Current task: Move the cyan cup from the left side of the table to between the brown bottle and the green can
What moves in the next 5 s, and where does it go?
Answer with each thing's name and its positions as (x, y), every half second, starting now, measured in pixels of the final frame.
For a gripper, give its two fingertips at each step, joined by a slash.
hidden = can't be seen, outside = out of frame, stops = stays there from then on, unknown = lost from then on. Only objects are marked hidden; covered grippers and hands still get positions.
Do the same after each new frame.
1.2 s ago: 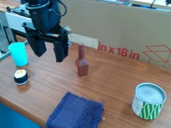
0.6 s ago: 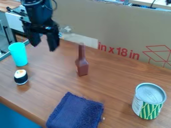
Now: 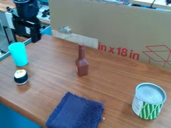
cyan plastic cup: (19, 54) (19, 54) (19, 54) (19, 54) (19, 54) (19, 54) (33, 36) (62, 28) (89, 40) (99, 64) (103, 72)
black robot gripper: (22, 36)/(34, 42) (16, 40)/(26, 47) (15, 47)/(25, 54) (15, 51)/(26, 58) (19, 53)/(26, 58) (22, 55)/(24, 57) (35, 37)/(37, 39) (64, 30)/(67, 31) (91, 43)/(94, 45) (102, 68)/(105, 70) (106, 76)/(109, 78)

